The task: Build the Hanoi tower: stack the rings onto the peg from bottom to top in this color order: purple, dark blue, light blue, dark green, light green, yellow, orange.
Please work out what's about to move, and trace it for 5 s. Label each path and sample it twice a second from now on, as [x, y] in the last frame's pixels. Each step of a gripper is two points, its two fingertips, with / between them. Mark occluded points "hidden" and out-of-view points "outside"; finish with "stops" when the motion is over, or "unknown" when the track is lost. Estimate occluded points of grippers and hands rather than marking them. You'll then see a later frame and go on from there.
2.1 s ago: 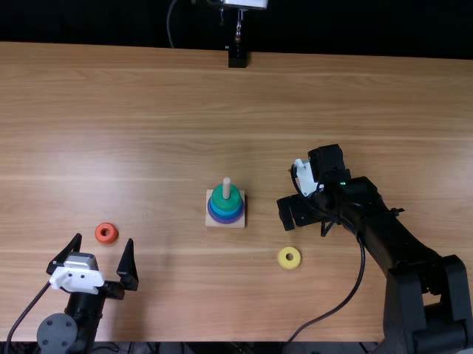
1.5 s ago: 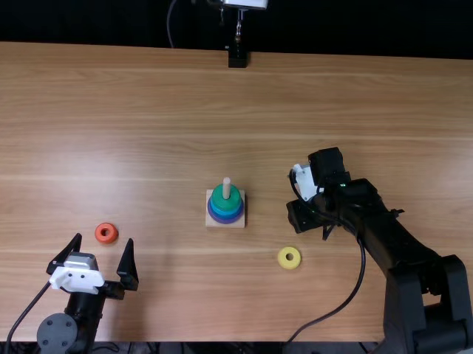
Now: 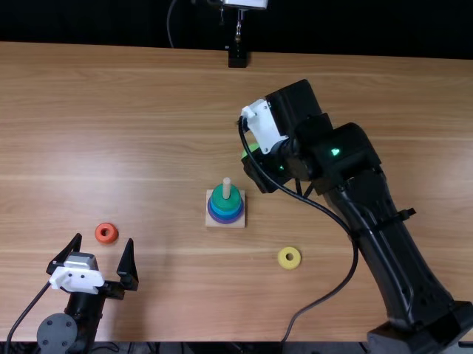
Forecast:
light green ring: [255, 157] [240, 168] [233, 174] [224, 181] [224, 182] [225, 184] [225, 184] [223, 179] [222, 182] hidden [225, 194]
robot's right gripper: [245, 169]/[267, 151] [230, 181]/[251, 161] [225, 186]/[245, 166] [216, 193]/[235, 174] [216, 193]/[235, 174] [217, 196]/[236, 177] [217, 196]/[236, 177] [215, 191]/[235, 172] [214, 194]/[233, 175] [214, 199]/[237, 177] [205, 195]/[236, 166]

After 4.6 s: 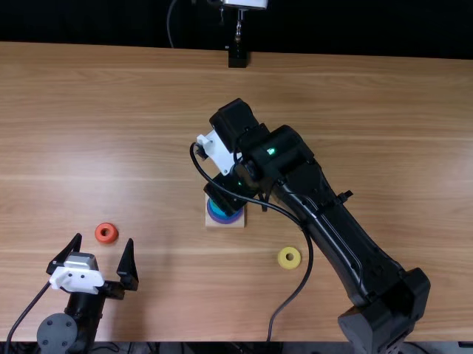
robot's right gripper: [213, 200]/[238, 176] [201, 190]/[233, 160] [233, 154]/[273, 127] [257, 191]/[298, 171] [269, 243]/[307, 225] [271, 255]/[309, 236] [269, 257]/[305, 237] [269, 258]/[305, 237] [267, 263]/[302, 241] [266, 265]/[300, 242] [273, 265]/[303, 242]

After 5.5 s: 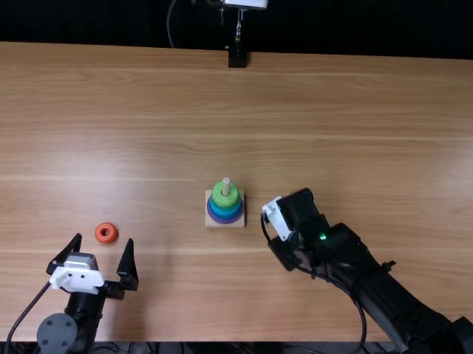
robot's right gripper: [275, 247]/[292, 232] [265, 203]/[284, 188] [252, 197]/[269, 177] [237, 189]/[254, 168] [223, 184]/[239, 163] [217, 187]/[233, 166] [215, 189]/[230, 168] [209, 196]/[230, 166] [184, 165]/[213, 128] [278, 112]/[329, 88] [344, 195]/[401, 187]

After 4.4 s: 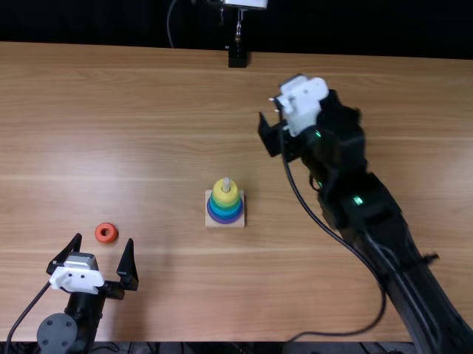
robot's left gripper: [83, 234]/[131, 239] [83, 234]/[131, 239] [83, 234]/[131, 239] [83, 234]/[131, 239] [83, 234]/[131, 239] [83, 234]/[131, 239] [83, 234]/[131, 239] [79, 234]/[127, 238] [71, 231]/[121, 234] [60, 205]/[113, 206] [62, 224]/[110, 220]
robot's right gripper: [260, 112]/[306, 85] [339, 180]/[396, 169] [364, 223]/[420, 224] [362, 233]/[416, 236] [358, 238]/[410, 243] stops

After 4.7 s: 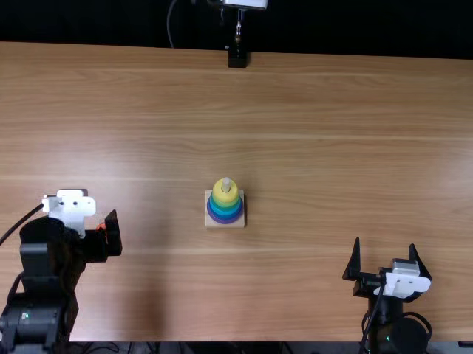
robot's left gripper: [63, 213]/[114, 212] [68, 229]/[114, 225] [72, 232]/[117, 228] [75, 238]/[119, 234] [77, 240]/[121, 236] [82, 237]/[126, 238] [83, 234]/[125, 235] [91, 227]/[112, 228] [91, 200]/[112, 202] [125, 174]/[148, 177] [178, 157]/[201, 159]

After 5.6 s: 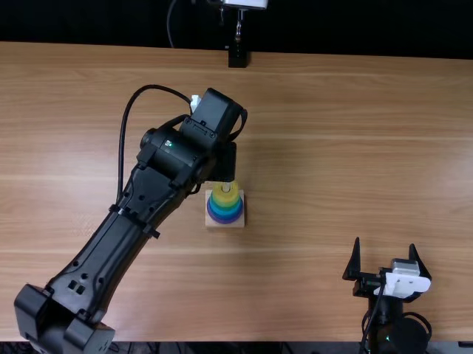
robot's left gripper: [202, 159]/[226, 161] [212, 165]/[236, 166] [214, 167]/[237, 168] [219, 170]/[242, 172] [220, 176]/[244, 178] [203, 160]/[243, 160] [140, 113]/[187, 105] [76, 192]/[127, 190] [72, 236]/[121, 234] [70, 236]/[120, 236] [77, 235]/[126, 238]

